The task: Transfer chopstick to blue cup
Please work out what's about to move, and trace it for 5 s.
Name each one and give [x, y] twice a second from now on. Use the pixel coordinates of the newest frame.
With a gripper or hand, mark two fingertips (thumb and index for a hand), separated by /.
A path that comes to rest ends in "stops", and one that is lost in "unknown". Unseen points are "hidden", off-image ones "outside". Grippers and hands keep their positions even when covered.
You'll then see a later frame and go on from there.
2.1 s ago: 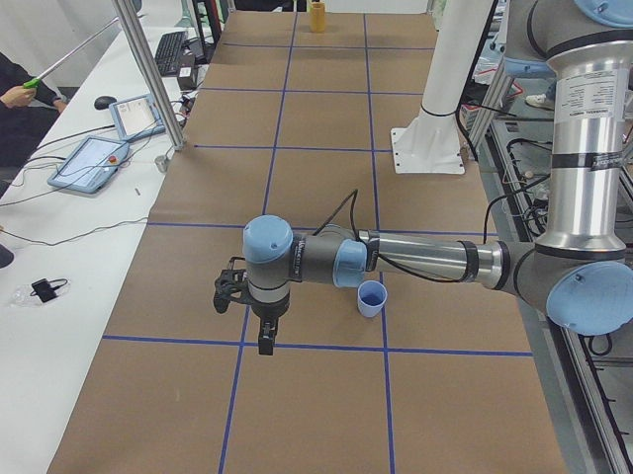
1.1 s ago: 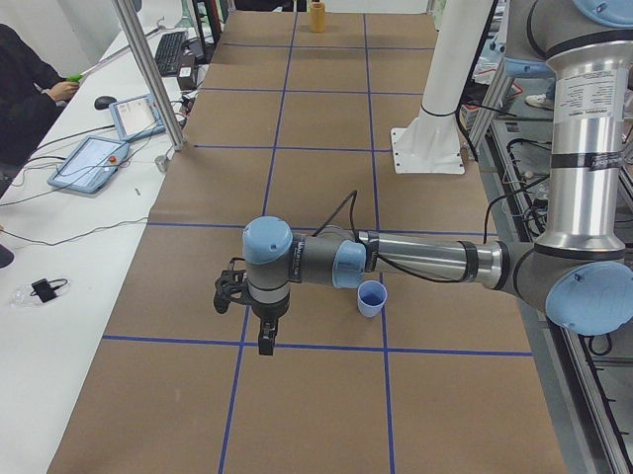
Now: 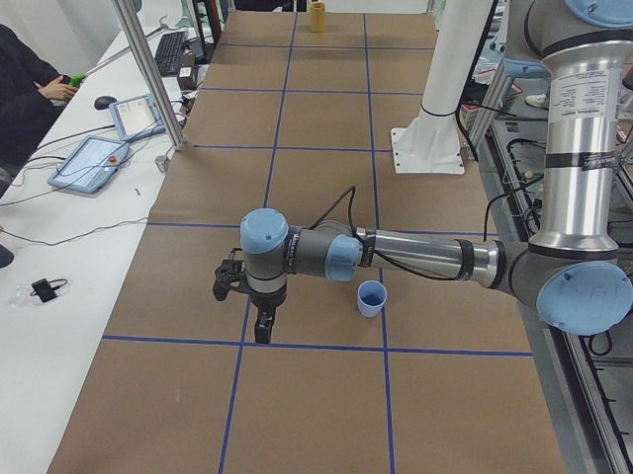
hand on the left: [64, 78]/[77, 90] outside outside [23, 141]/[30, 154] outside outside outside [17, 125]/[21, 133] [26, 119]/[29, 125] [41, 121]/[45, 126] [48, 122]/[52, 126]
hand on the right: outside outside outside [59, 91]/[65, 103] outside outside outside [54, 87]/[51, 98] [52, 104]/[48, 115] [56, 108]/[52, 119] [59, 111]/[55, 121]
robot's left gripper: [265, 336]/[273, 303] [279, 321]/[287, 288] [329, 328]/[329, 296] [355, 323]/[355, 291] [365, 322]/[366, 291] [369, 321]/[370, 291] [370, 321]/[371, 295] [370, 308]/[370, 306] [367, 284]/[367, 283] [339, 255]/[339, 254] [289, 204]/[289, 203]

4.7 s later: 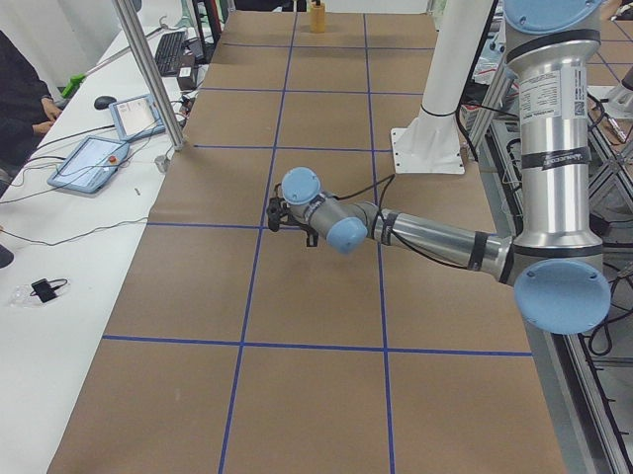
blue cup: hidden hidden [262, 143] [276, 131] [282, 130] [285, 135] stops
robot's left gripper: [316, 235]/[316, 234] [266, 176]/[266, 175] [258, 143]/[258, 142] [274, 130]/[274, 129] [289, 136]/[289, 135] [289, 139]/[289, 138] [290, 139]/[289, 135] [283, 132]/[281, 115] [275, 126]/[273, 109] stops
robot's right gripper: [318, 6]/[318, 0] [319, 7]/[319, 1] [320, 7]/[319, 1] [320, 7]/[319, 1] [320, 7]/[319, 1] [319, 7]/[319, 2] [319, 7]/[319, 2] [319, 5]/outside outside outside outside

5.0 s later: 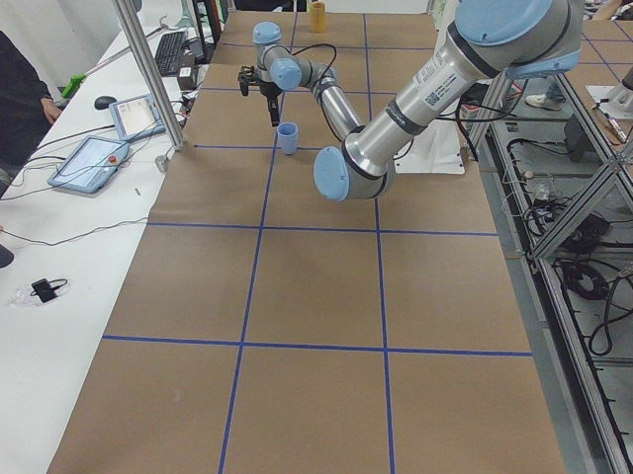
robot's left gripper: [275, 126]/[272, 109] [275, 129]/[273, 112] [275, 130]/[272, 113] [275, 131]/[273, 114] [275, 131]/[273, 114] [276, 131]/[273, 113] [276, 130]/[273, 113] [277, 131]/[274, 114] [277, 132]/[275, 114] [277, 134]/[275, 116] [252, 145]/[256, 126]
robot's right gripper: outside outside outside [308, 1]/outside [307, 0]/outside outside outside outside outside outside outside

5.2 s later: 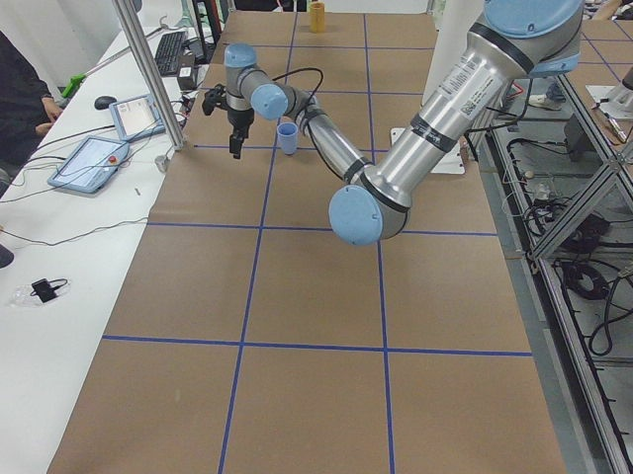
pink chopstick: hidden hidden hidden [284, 91] [279, 100] [277, 108] [282, 115] [285, 120] [282, 122] stops
robot's left gripper: [237, 159]/[245, 141] [207, 211]/[221, 190] [201, 245]/[219, 221] [209, 260]/[226, 234] [209, 262]/[226, 236] [211, 265]/[228, 239] [212, 267]/[228, 241] [212, 267]/[228, 241] [211, 265]/[228, 239] [209, 263]/[226, 237] [217, 278]/[233, 252]
robot's right gripper: outside [257, 3]/[257, 2] [268, 50]/[268, 49] [272, 70]/[272, 68] [264, 77]/[264, 76] [265, 89]/[265, 88] [271, 98]/[272, 97] [272, 101]/[272, 99] [268, 99]/[268, 92] [267, 66]/[268, 60] [275, 13]/[275, 10]

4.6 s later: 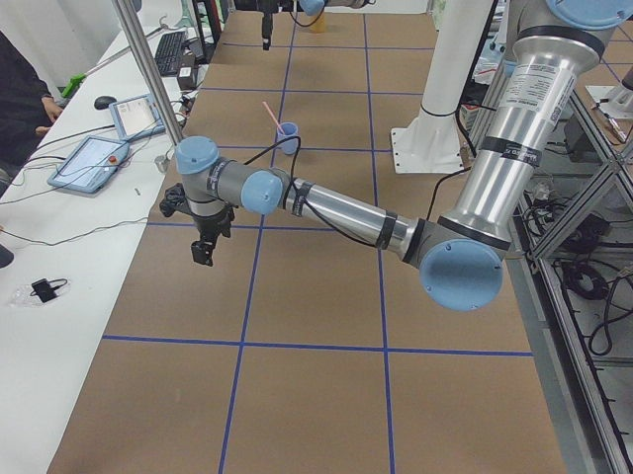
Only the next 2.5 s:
robot's left gripper: [210, 264]/[227, 238] [220, 282]/[236, 255] [233, 299]/[245, 269] [256, 346]/[266, 311] [264, 346]/[270, 310] [264, 344]/[269, 308]
robot's right gripper: [266, 49]/[268, 45] [280, 10]/[279, 6] [302, 7]/outside [309, 7]/outside [315, 8]/[314, 0] [315, 6]/outside

